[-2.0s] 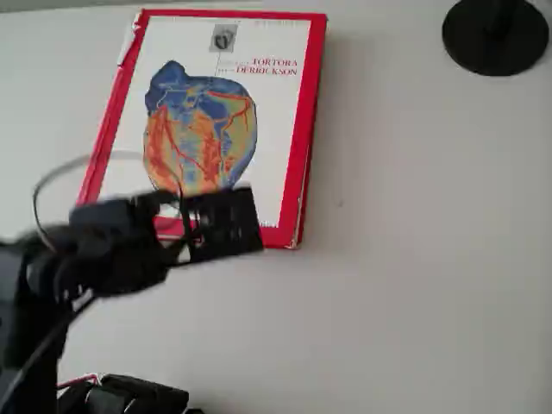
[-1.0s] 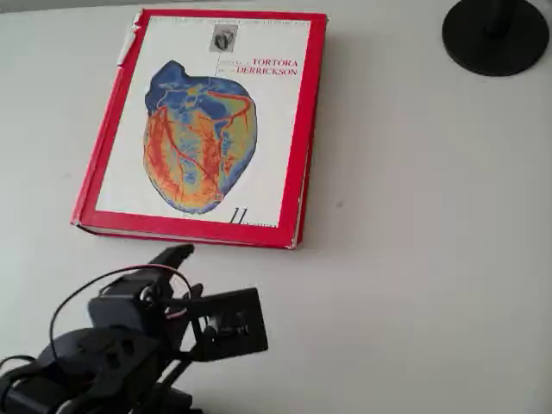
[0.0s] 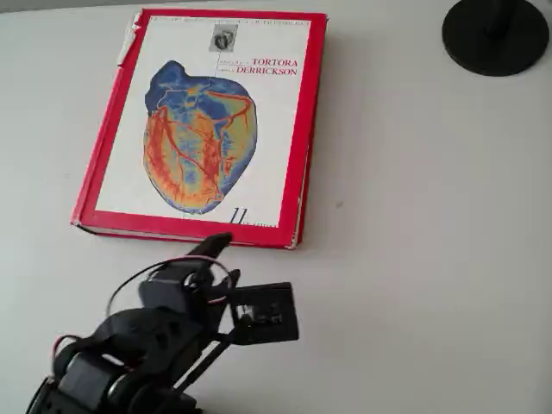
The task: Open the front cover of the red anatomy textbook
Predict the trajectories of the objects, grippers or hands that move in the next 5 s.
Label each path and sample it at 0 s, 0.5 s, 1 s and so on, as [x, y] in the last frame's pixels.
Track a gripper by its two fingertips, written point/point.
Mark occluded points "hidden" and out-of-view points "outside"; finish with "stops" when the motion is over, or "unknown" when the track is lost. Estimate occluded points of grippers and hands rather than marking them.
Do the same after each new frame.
red anatomy textbook front cover: [205, 121] [205, 121] [205, 121] [205, 121] [204, 118] [202, 114] [193, 109] [155, 100] [117, 90] [83, 82] [69, 85]
black robot gripper: [230, 235]/[238, 272] [256, 224]/[260, 260] [276, 215]/[276, 253] [279, 229]/[278, 248] [275, 226]/[273, 240] [270, 217]/[268, 232] [254, 198]/[251, 214] [190, 137]/[188, 156] [127, 75]/[124, 98] [76, 26]/[73, 52] outside

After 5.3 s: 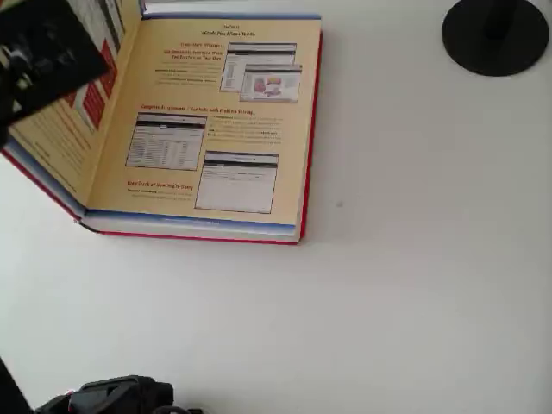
red anatomy textbook front cover: [60, 86] [48, 88] [45, 107] [45, 121] stops
black robot gripper: outside outside outside [22, 57]/[28, 79] [118, 187]/[124, 201] [164, 258]/[169, 268] [193, 291]/[195, 299] [200, 292]/[202, 300] stops

